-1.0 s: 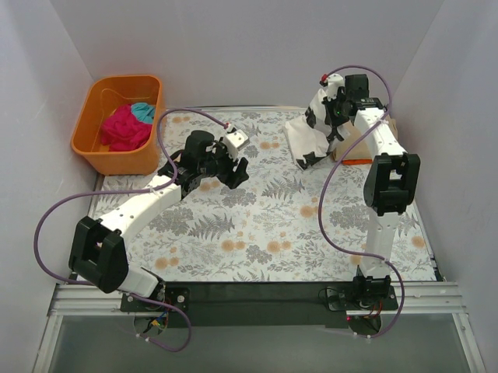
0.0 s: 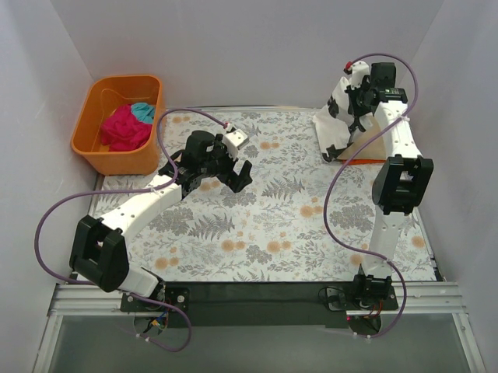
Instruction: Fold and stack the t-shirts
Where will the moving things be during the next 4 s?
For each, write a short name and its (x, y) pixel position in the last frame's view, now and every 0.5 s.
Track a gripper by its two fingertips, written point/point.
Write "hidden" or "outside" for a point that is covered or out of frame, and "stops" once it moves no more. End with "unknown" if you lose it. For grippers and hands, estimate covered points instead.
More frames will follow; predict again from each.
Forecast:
white t-shirt with black print: (340, 123) (347, 118) (355, 115) (360, 120) (360, 128) stops
robot's left gripper: (234, 161)/(253, 180) (235, 162)/(253, 181) (235, 163)/(254, 181) (236, 161)/(255, 180) (237, 161)/(255, 180) (238, 162)/(256, 181) (237, 162)/(256, 179) (228, 155)/(251, 167) (203, 174)/(227, 180)
robot's right gripper: (351, 111)/(352, 110) (356, 106)/(358, 106) (370, 105)/(372, 104) (379, 111)/(381, 110) (378, 125)/(380, 125) (379, 129)/(389, 124) (382, 129)/(400, 121) (382, 110)/(411, 100) (309, 188)/(326, 177)

